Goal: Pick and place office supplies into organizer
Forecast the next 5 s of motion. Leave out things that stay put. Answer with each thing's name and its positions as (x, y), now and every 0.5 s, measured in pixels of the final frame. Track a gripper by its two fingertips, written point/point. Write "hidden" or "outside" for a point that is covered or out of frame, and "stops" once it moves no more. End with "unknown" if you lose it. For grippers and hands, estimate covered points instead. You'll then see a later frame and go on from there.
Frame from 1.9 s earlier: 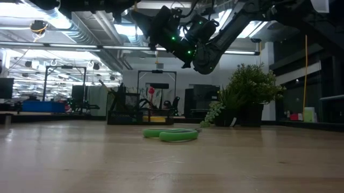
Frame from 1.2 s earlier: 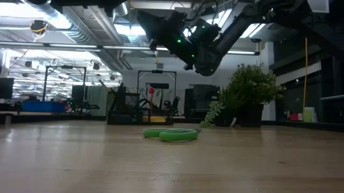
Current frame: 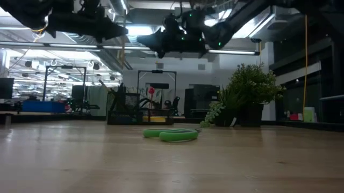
yellow pencil: (124, 39) (129, 56) (134, 72) (136, 87) (133, 97) stops
robot's left gripper: (128, 32)/(128, 32) (137, 50)/(137, 50) (142, 73)/(142, 72) (142, 79)/(142, 78) (142, 55)/(142, 52) (138, 11)/(138, 11) (135, 6)/(135, 6) (136, 11)/(136, 11) stops
robot's right gripper: (137, 38)/(137, 38) (146, 47)/(146, 47) (152, 45)/(152, 45) (170, 44)/(170, 44) (182, 43)/(182, 43) (185, 24)/(185, 25) (192, 95)/(180, 95) (186, 130)/(172, 124) (204, 124)/(184, 119) (202, 126)/(182, 121) (209, 145)/(188, 139)

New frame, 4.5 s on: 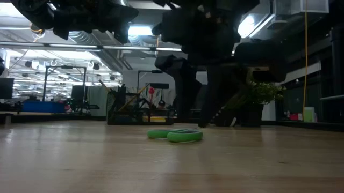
green-handled scissors: (176, 135) (174, 135) (179, 134) (184, 133) (174, 94) (157, 39) (154, 27) (165, 25) (170, 20) (169, 18) (168, 17)
robot's left gripper: (137, 12)/(137, 12) (137, 12)/(137, 12) (137, 13)/(137, 12) (137, 12)/(137, 12) (136, 6)/(136, 6) outside outside (116, 6)/(116, 6) outside outside outside
robot's right gripper: (202, 126)/(182, 121) (209, 145)/(188, 139) (214, 153)/(197, 150) (202, 149)/(200, 149) (182, 110)/(181, 110) (148, 21)/(147, 21) outside/(135, 0) (153, 2)/(152, 3) outside outside outside

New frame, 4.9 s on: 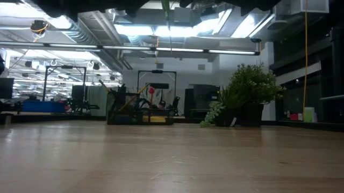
green-handled scissors: (168, 17) (168, 18) (167, 17) (155, 24) (141, 39) (138, 53) (138, 64) (133, 74) (130, 82) (132, 89) (134, 93)
robot's left gripper: outside outside outside outside (141, 24)/(141, 24) (136, 38)/(137, 37) (136, 52)/(136, 51) (127, 62)/(128, 62) (123, 70)/(124, 69) (123, 71)/(128, 68) (125, 69)/(131, 66)
robot's right gripper: outside outside outside outside (169, 10)/(169, 10) (170, 17)/(170, 18) (172, 22)/(172, 23) stops

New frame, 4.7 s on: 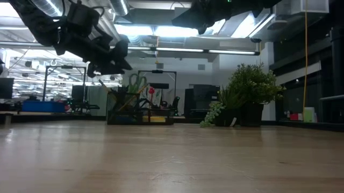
robot's left gripper: (125, 72)/(131, 69) (126, 60)/(131, 57) (123, 39)/(123, 39) (108, 37)/(108, 36) (103, 49)/(103, 49) stops
robot's right gripper: (172, 23)/(172, 23) (174, 24)/(174, 25) outside (226, 13)/(226, 14) (242, 29)/(242, 29) (253, 42)/(253, 42) (254, 56)/(254, 57) (256, 57)/(256, 58) (281, 21)/(280, 21) (290, 34)/(290, 34) (290, 34)/(290, 35)

